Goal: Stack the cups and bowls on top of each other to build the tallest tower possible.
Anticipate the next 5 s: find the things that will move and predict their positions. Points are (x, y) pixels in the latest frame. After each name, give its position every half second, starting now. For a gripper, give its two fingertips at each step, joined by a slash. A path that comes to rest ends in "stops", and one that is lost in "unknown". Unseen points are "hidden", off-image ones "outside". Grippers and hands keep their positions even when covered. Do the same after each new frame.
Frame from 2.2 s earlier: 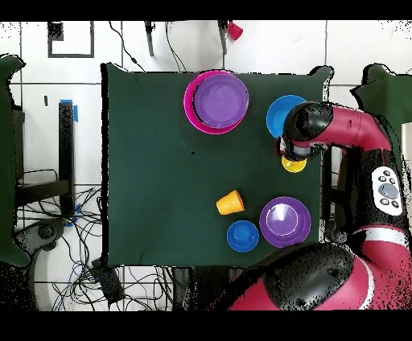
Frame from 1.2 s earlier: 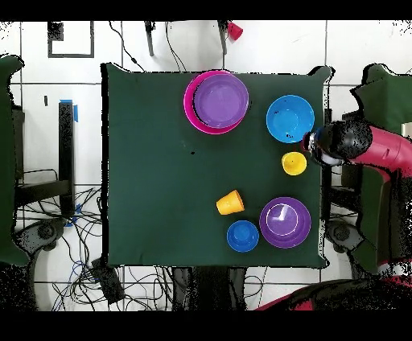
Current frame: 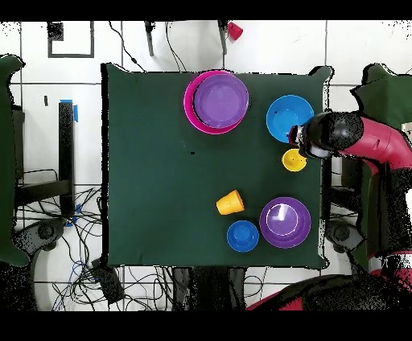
gripper: (295, 138)/(308, 140) (293, 141)/(305, 144) (284, 151)/(296, 152) (279, 152)/(291, 154) (275, 152)/(287, 153) (273, 154)/(285, 155) (270, 154)/(282, 156) (272, 156)/(279, 157) (284, 152)/(284, 152) stops

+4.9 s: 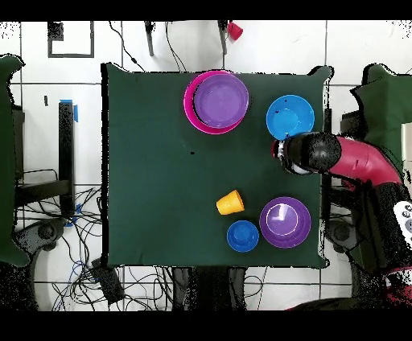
yellow cup: hidden hidden hidden hidden hidden hidden hidden hidden hidden (249, 110) (232, 109)
gripper: (284, 150)/(284, 150) (280, 156)/(280, 156) (256, 159)/(256, 159) (245, 159)/(245, 159) (250, 155)/(250, 155) (255, 157)/(255, 157) (261, 158)/(261, 158) (253, 140)/(253, 140) (248, 121)/(248, 121) (235, 106)/(235, 106) (219, 105)/(219, 105)

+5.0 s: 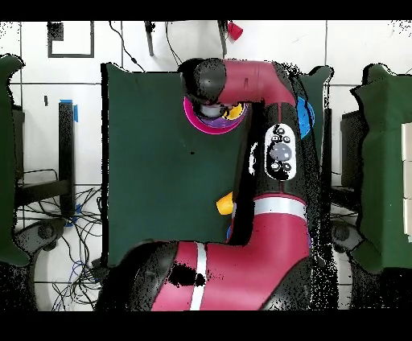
yellow cup: (232, 109) (221, 115) (220, 114) (222, 109) (224, 106) (227, 102) (229, 98) (229, 95) stops
gripper: (219, 105)/(219, 105) (210, 114)/(210, 114) (211, 105)/(211, 105) (213, 100)/(213, 100) (215, 97)/(215, 97) (219, 91)/(219, 91) (219, 87)/(222, 88) (215, 89)/(227, 93) (217, 91)/(228, 95) (218, 89)/(230, 94) (218, 85)/(230, 90)

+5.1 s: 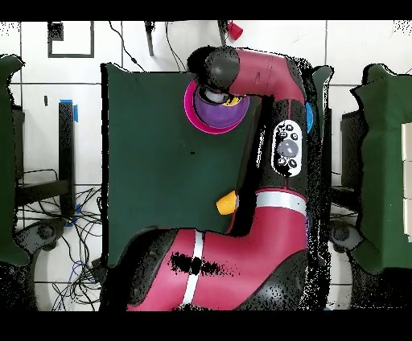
gripper: (218, 85)/(230, 90) (218, 86)/(231, 91) (226, 91)/(239, 97) (240, 107)/(252, 113) (251, 108)/(264, 115) (261, 111)/(274, 117) (270, 114)/(283, 119) (273, 113)/(286, 117) (261, 131)/(274, 135) (258, 139)/(271, 143) (263, 148)/(275, 152)

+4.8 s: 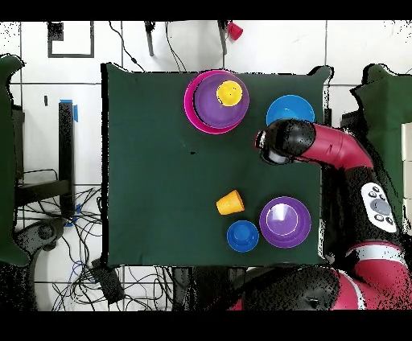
glossy purple bowl: (285, 223) (285, 223) (285, 223) (285, 223) (285, 223) (285, 223) (285, 223) (285, 223) (285, 223) (289, 214) (286, 212)
gripper: (262, 144)/(274, 148) (266, 161)/(278, 164) (267, 169)/(280, 171) (263, 177)/(276, 178) (264, 183)/(277, 185) (266, 186)/(278, 188) (266, 190)/(279, 192) (266, 199)/(278, 202) (263, 200)/(274, 202) (257, 204)/(268, 207) (257, 206)/(268, 209)

